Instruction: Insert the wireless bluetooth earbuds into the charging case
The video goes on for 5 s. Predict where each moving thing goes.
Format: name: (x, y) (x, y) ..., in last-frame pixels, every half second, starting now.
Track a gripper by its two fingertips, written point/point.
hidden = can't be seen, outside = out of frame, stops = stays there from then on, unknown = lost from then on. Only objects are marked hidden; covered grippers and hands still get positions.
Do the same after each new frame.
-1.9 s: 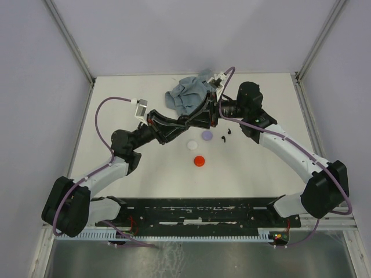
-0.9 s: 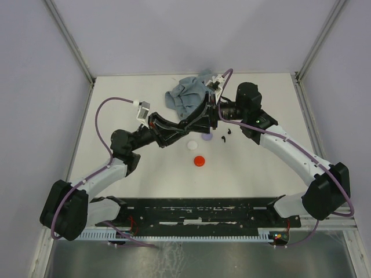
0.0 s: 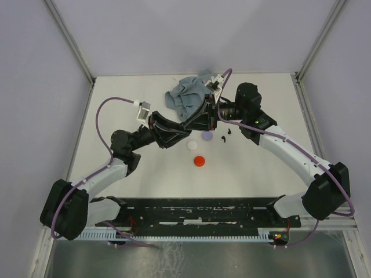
black round charging case: (184, 127) (185, 130) (184, 133) (182, 136) (175, 137) (174, 140) (174, 141) (177, 137) (179, 129) (179, 123) (178, 119)
black earbud: (224, 138) (224, 138) (224, 138) (224, 138) (224, 138) (224, 138) (224, 139) (224, 135) (210, 121) hidden hidden
robot's left gripper: (188, 127)/(189, 132) (189, 132)/(190, 134) (188, 137)/(189, 140) (184, 139)/(185, 142) (176, 141)/(178, 143) (175, 144)/(177, 146) (176, 145)/(178, 147) (178, 141)/(180, 143) (182, 135)/(183, 137) (183, 124)/(184, 127) (183, 121)/(184, 124)
robot's right gripper: (184, 126)/(184, 124) (185, 129)/(185, 123) (187, 126)/(189, 118) (202, 123)/(212, 116) (218, 134)/(229, 130) (219, 136)/(227, 134) (223, 139)/(227, 137) (224, 139)/(227, 139) (212, 116)/(215, 115) (191, 113)/(193, 111) (182, 115)/(184, 113)

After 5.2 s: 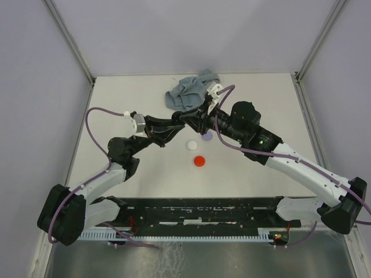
black round charging case: (177, 118) (177, 116) (177, 116) (178, 118) (178, 120) (179, 122) (179, 129) (177, 132) stops
black earbud: hidden hidden hidden hidden hidden hidden (229, 131) (229, 131) (229, 132) (229, 135) (229, 149)
robot's left gripper: (183, 121)/(184, 124) (182, 119)/(184, 122) (182, 118)/(183, 121) (183, 122)/(184, 125) (182, 123)/(184, 126) (183, 125)/(184, 128) (182, 132)/(183, 135) (179, 136)/(181, 138) stops
robot's right gripper: (181, 116)/(182, 114) (179, 116)/(180, 114) (178, 118)/(180, 115) (177, 126)/(182, 118) (181, 122)/(192, 110) (191, 119)/(204, 107) (212, 116)/(226, 110) (225, 131)/(235, 129) (227, 133)/(233, 132) (228, 133)/(231, 133) (228, 150)/(231, 149)

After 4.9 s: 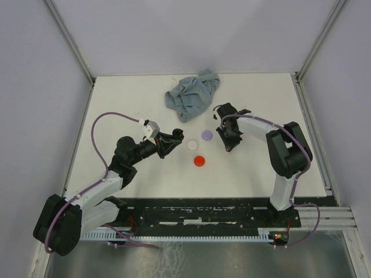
black round charging case: (178, 134) (178, 134) (178, 134) (178, 134) (178, 134) (179, 132) (181, 130) (181, 125) (179, 122) stops
black earbud: (228, 149) (231, 149) (231, 149) (232, 148) (232, 148) (230, 142) (217, 128) (194, 119) hidden hidden hidden
robot's left gripper: (179, 138)/(181, 140) (180, 138)/(181, 140) (179, 138)/(181, 140) (180, 137)/(181, 140) (180, 137)/(181, 140) (180, 137)/(182, 139) (183, 134)/(184, 136) (184, 127)/(185, 130) (183, 124)/(184, 127) stops
robot's right gripper: (228, 149)/(231, 148) (232, 150)/(239, 146) (236, 146)/(245, 143) (230, 145)/(239, 144) (231, 147)/(236, 146) (231, 144)/(234, 143) (216, 123)/(218, 123) (193, 113)/(195, 112) (179, 117)/(181, 115) stops

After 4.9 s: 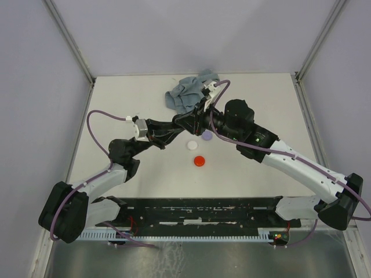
black round charging case: (177, 121) (177, 120) (178, 121) (179, 123) (182, 127) (184, 132) (186, 137) (186, 136) (181, 147) (182, 153) (183, 154)
robot's left gripper: (183, 123)/(184, 126) (183, 123)/(184, 126) (183, 123)/(184, 126) (184, 125)/(185, 128) (184, 127)/(185, 130) (186, 135)/(187, 138) (188, 141)/(188, 144) (187, 136)/(188, 139) (181, 148)/(183, 148) (185, 158)/(188, 157) (165, 153)/(178, 145)
robot's right gripper: (177, 119)/(178, 117) (178, 118)/(180, 117) (178, 120)/(181, 118) (180, 122)/(184, 119) (184, 125)/(189, 121) (187, 141)/(196, 121) (185, 153)/(187, 131) (187, 153)/(189, 132) (204, 148)/(216, 133) (221, 142)/(237, 131) (237, 137)/(257, 131)

